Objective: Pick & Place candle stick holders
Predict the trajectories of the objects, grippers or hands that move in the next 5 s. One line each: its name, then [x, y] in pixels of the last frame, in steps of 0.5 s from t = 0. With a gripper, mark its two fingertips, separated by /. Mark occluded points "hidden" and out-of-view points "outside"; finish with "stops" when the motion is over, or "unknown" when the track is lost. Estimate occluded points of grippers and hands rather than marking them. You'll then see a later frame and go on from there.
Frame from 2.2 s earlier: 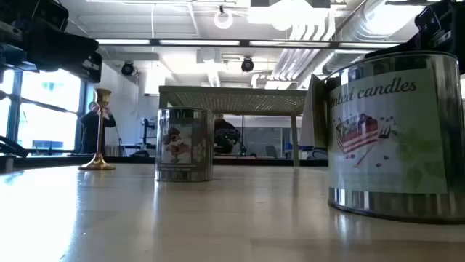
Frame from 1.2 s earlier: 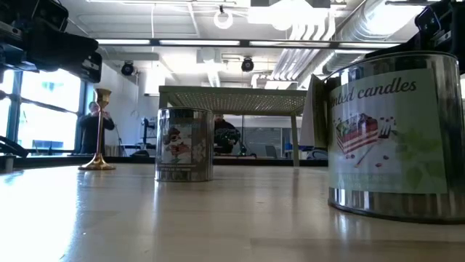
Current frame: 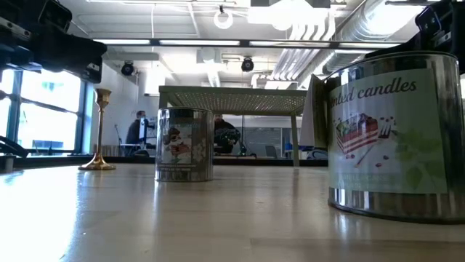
robot's left gripper: [104, 52]/[103, 52] [107, 49]/[106, 49] [112, 49]/[111, 49] [125, 44]/[115, 31] [126, 32]/[115, 17] [128, 37]/[120, 23] [126, 31]/[118, 16] [127, 34]/[121, 21] stops
robot's right gripper: [363, 59]/[363, 60] [364, 54]/[364, 54] [363, 51]/[362, 54] [362, 49]/[358, 61] [368, 5]/[365, 19] [374, 31]/[376, 40] [385, 45]/[388, 53] [376, 61]/[382, 64] [365, 73]/[384, 75] [358, 93]/[377, 92] [363, 94]/[381, 92]

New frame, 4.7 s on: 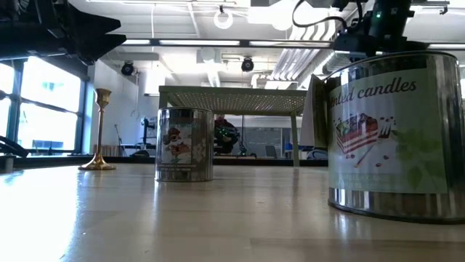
thin-stemmed gold candlestick holder: hidden hidden hidden hidden hidden hidden [349, 82] [330, 57] [305, 38] [278, 26] [262, 10]
robot's left gripper: [127, 36]/[121, 24] [127, 36]/[121, 24] [127, 37]/[121, 24] [128, 39]/[122, 26] [128, 39]/[122, 27] [128, 39]/[122, 27] [128, 39]/[122, 27] [128, 42]/[125, 32] outside outside outside
robot's right gripper: [357, 94]/[376, 92] [370, 95]/[386, 92] [375, 96]/[385, 94] [369, 102]/[377, 101] [369, 105]/[370, 105] [368, 94]/[368, 94] [354, 51]/[354, 51] [339, 8]/[339, 8] [316, 6]/[316, 6] outside outside

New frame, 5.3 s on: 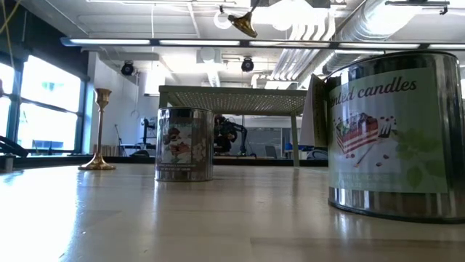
thin-stemmed gold candlestick holder: [257, 4] [257, 4] [256, 2] [256, 2] [255, 3] [254, 4] hidden [206, 3] [204, 27] [205, 42] [204, 55]
robot's left gripper: outside [270, 3]/outside [268, 3]/[268, 3] [267, 4]/[267, 4] [266, 6]/[266, 6] [262, 4]/[261, 4] outside outside [214, 31]/[214, 31] [213, 50]/[213, 49] [215, 60]/[215, 60]

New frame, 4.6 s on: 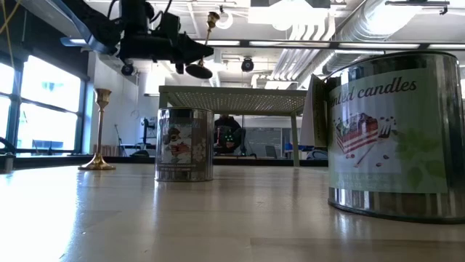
thin-stemmed gold candlestick holder: [205, 45] [204, 57] [200, 61] [203, 67] [205, 72] stops
robot's left gripper: [214, 50]/[214, 50] [212, 62]/[212, 62] [209, 66]/[209, 65] [212, 75]/[212, 75] [212, 77]/[212, 77] [213, 82]/[214, 82] [214, 85]/[214, 83] [214, 83]/[214, 82] [214, 79]/[214, 77] stops

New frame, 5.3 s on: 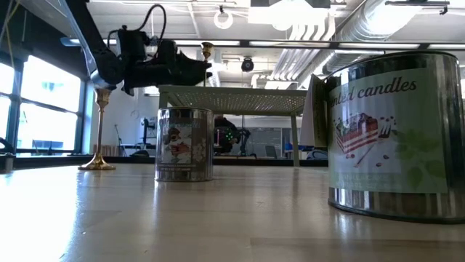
robot's left gripper: [213, 72]/[212, 64] [209, 65]/[210, 58] [212, 55]/[212, 48] [216, 39]/[215, 31] [218, 9]/outside outside outside outside outside outside outside

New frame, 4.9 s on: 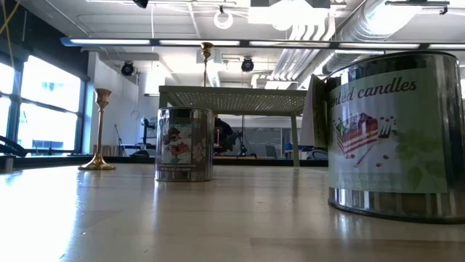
robot's left gripper: outside outside [169, 11]/outside [169, 19]/[162, 6] [161, 20]/outside [155, 54]/[131, 24] [149, 65]/[116, 45] [143, 101]/[115, 84] [152, 120]/[123, 108] [164, 130]/[138, 120] [171, 136]/[145, 127]

